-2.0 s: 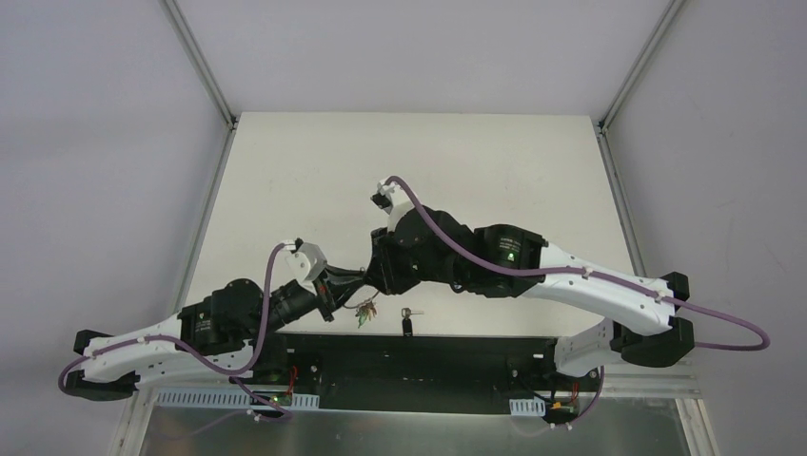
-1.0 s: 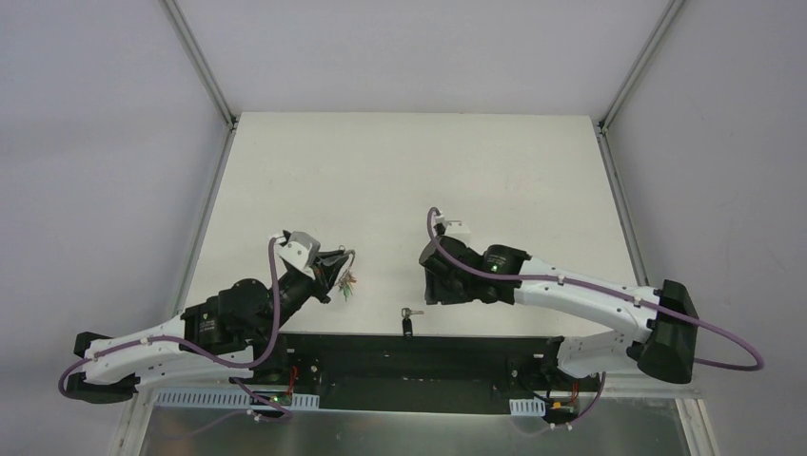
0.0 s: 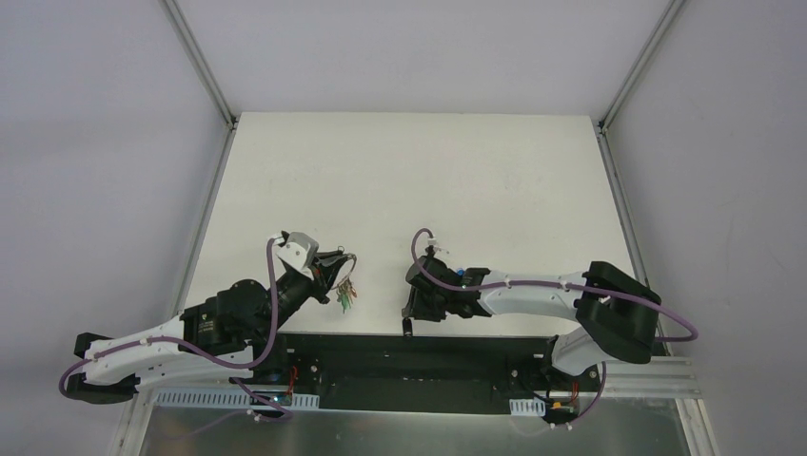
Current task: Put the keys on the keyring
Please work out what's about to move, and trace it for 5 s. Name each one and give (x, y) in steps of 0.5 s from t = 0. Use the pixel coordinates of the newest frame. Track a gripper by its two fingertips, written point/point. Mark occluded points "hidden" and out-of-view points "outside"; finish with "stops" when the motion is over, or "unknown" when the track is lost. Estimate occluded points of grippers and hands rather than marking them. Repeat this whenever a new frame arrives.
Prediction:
large keyring with colored keys: (344, 278) (346, 276) (346, 278) (346, 279) (354, 283) (368, 297) (369, 304) stops
key with black tag: (409, 321) (407, 321) (404, 321) (406, 320) (409, 315) (390, 323) (379, 316) (377, 312) stops
robot's left gripper: (344, 251)/(345, 252) (344, 251)/(346, 252) (344, 251)/(345, 252) (345, 252)/(346, 253) (357, 262)/(358, 263) (372, 276)/(372, 278) (376, 284)/(376, 285) stops
robot's right gripper: (405, 313)/(414, 315) (405, 313)/(410, 315) (407, 315)/(407, 315) (405, 310)/(405, 310) (409, 309)/(409, 309) (388, 316)/(388, 316) (379, 307)/(379, 307) (378, 299)/(378, 299) (376, 297)/(376, 297) (377, 293)/(377, 293) (375, 290)/(375, 290)

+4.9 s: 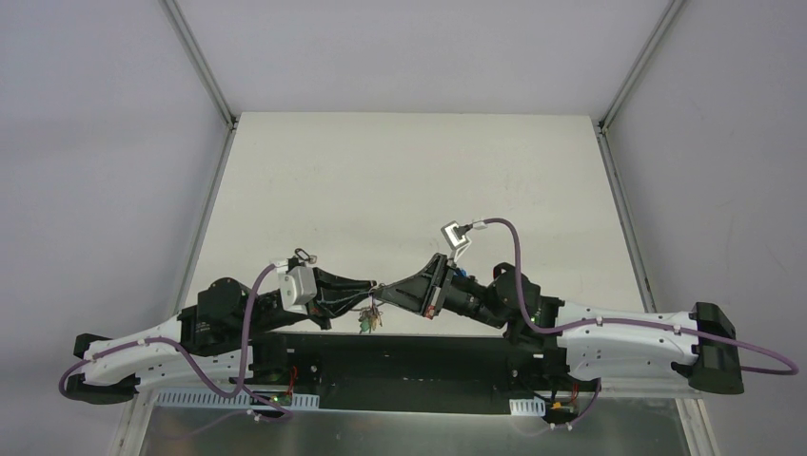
large keyring with colored keys: (369, 306) (369, 297) (371, 288) (373, 286) (373, 286) (372, 284) (373, 283) (373, 283) (372, 279) (375, 281) (373, 286)
key with black tag: (377, 309) (377, 300) (378, 293) (379, 288) (377, 281) (376, 281) (376, 281) (375, 280) (373, 276) (371, 273) (371, 284)
robot's left gripper: (378, 286)/(378, 287) (377, 277)/(378, 279) (376, 263)/(377, 265) (377, 262)/(378, 263) (377, 263)/(377, 264) (376, 261)/(377, 263) (377, 260)/(377, 262) (378, 260)/(379, 262) (376, 256)/(377, 257) (378, 256)/(379, 258) (379, 260)/(383, 267)
robot's right gripper: (375, 291)/(375, 291) (378, 284)/(378, 284) (379, 279)/(379, 279) (381, 273)/(381, 273) (378, 268)/(378, 268) (375, 266)/(375, 266) (372, 267)/(372, 267) (374, 267)/(374, 267) (370, 262)/(370, 262) (362, 253)/(362, 253) (362, 258)/(362, 258)

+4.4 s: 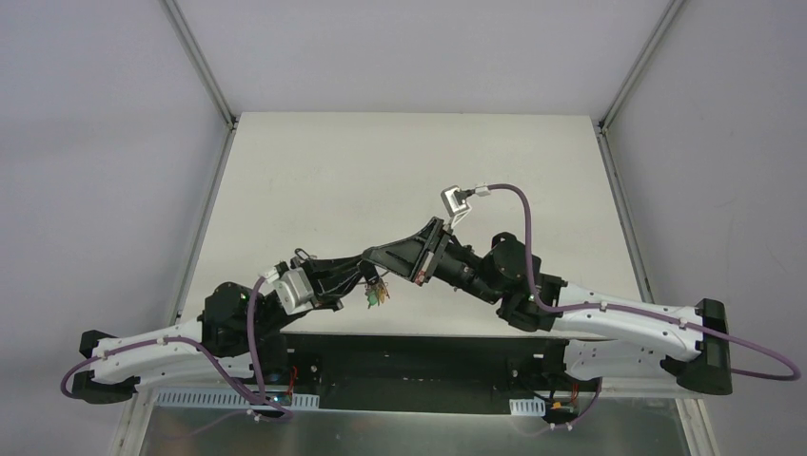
large keyring with colored keys: (376, 281) (374, 285) (385, 324) (390, 335) (391, 335) (391, 335) (391, 335) (386, 331) (396, 296) (411, 270) (404, 263)
key with black tag: (371, 272) (371, 283) (390, 320) (396, 332) (396, 333) (396, 333) (396, 333) (389, 336) (396, 314) (410, 289) (405, 285)
robot's left gripper: (378, 256)/(379, 257) (378, 258)/(381, 263) (383, 271)/(384, 273) (369, 256)/(375, 264) (340, 251)/(367, 273) (331, 256)/(364, 281) stops
robot's right gripper: (363, 253)/(363, 253) (362, 256)/(362, 256) (374, 255)/(374, 255) (402, 256)/(402, 256) (413, 292)/(428, 295) (414, 330)/(434, 335) (401, 341)/(415, 345) (403, 339)/(403, 339) (409, 296)/(409, 296) (424, 263)/(424, 263) (414, 263)/(414, 263)

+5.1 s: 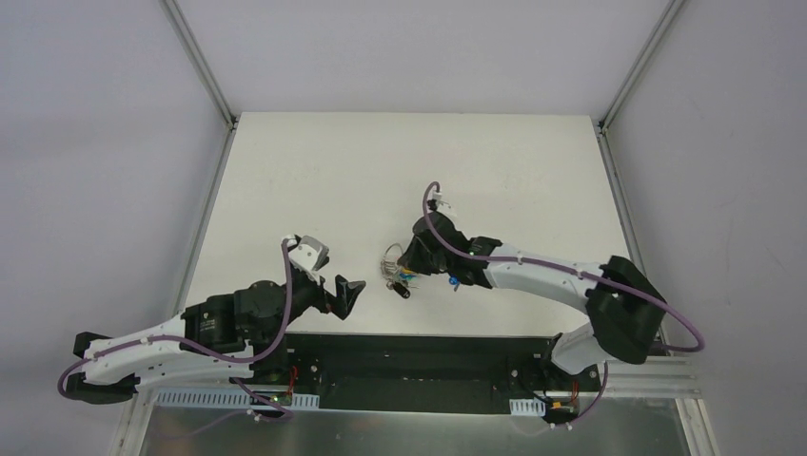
large keyring with colored keys: (397, 265) (416, 268) (430, 272) (430, 272) (430, 272) (430, 272) (430, 272) (430, 272) (427, 273) hidden (425, 256)
robot's left gripper: (330, 256)/(364, 280) (327, 256)/(361, 280) (336, 258)/(371, 282) (330, 254)/(366, 277) (327, 253)/(363, 276) (317, 255)/(353, 277) (314, 257)/(349, 278) (315, 258)/(350, 279) (316, 261)/(349, 283) (316, 266)/(348, 288) (311, 265)/(342, 287)
robot's right gripper: (400, 261)/(400, 261) (424, 264)/(432, 269) (435, 255)/(452, 262) (447, 266)/(461, 267) (428, 270)/(441, 268) (418, 270)/(426, 264) (420, 268)/(425, 264) (419, 267)/(424, 264) (412, 270)/(420, 265) (399, 274)/(399, 274) (416, 245)/(416, 245)

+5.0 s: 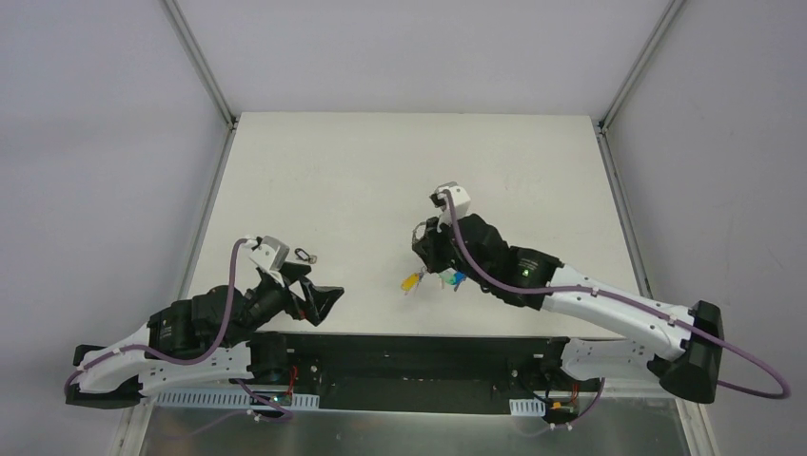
large keyring with colored keys: (425, 256) (422, 265) (419, 274) (419, 275) (419, 275) (419, 275) (419, 275) (419, 272) (414, 275) (403, 293) (393, 312)
key with black tag: hidden hidden (425, 252) (425, 252) hidden hidden hidden hidden hidden hidden (387, 327)
robot's left gripper: (311, 265)/(342, 287) (312, 266)/(343, 287) (308, 263)/(340, 284) (305, 263)/(338, 282) (307, 263)/(340, 282) (307, 263)/(340, 282) (307, 263)/(340, 282) (307, 263)/(340, 282) (318, 259)/(351, 284) (366, 265)/(391, 304) (397, 285)/(403, 335)
robot's right gripper: (415, 245)/(415, 245) (412, 261)/(434, 256) (427, 262)/(447, 260) (428, 273)/(443, 267) (436, 284)/(447, 272) (434, 280)/(441, 272) (436, 283)/(441, 277) (437, 278)/(437, 278) (424, 265)/(424, 265) (426, 286)/(426, 286) (417, 302)/(417, 302)

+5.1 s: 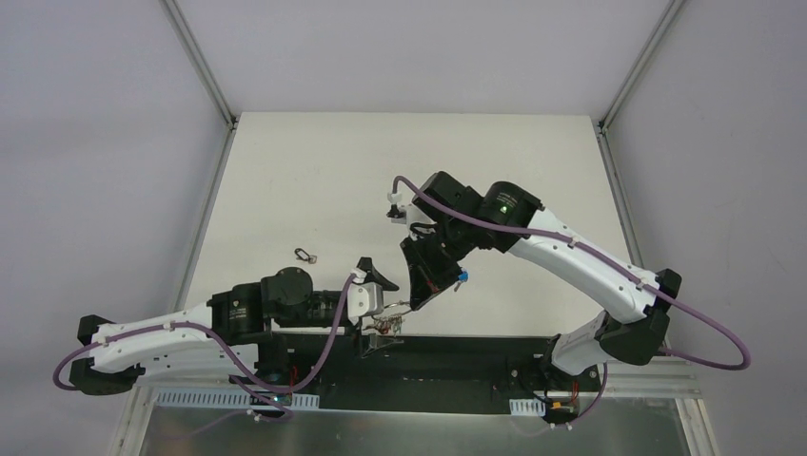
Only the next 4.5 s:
large keyring with colored keys: (390, 317) (395, 323) (395, 325) (396, 327) (393, 326) (393, 324) (384, 306) (367, 294) stops
key with black tag: (387, 327) (393, 334) (394, 336) (395, 338) (392, 335) (392, 333) (379, 318) (363, 307) stops
robot's left gripper: (400, 289)/(405, 339) (405, 294)/(407, 333) (408, 309)/(408, 319) (410, 314)/(411, 319) (409, 313)/(409, 315) (405, 311)/(405, 313) (392, 288)/(392, 290) (367, 270)/(368, 272) stops
robot's right gripper: (414, 305)/(414, 305) (411, 311)/(411, 311) (412, 314)/(412, 314) (412, 316)/(412, 316) (412, 316)/(412, 316) (408, 314)/(408, 314) (416, 255)/(434, 249) (460, 236)/(480, 240) (457, 253)/(469, 255) (454, 266)/(464, 267)

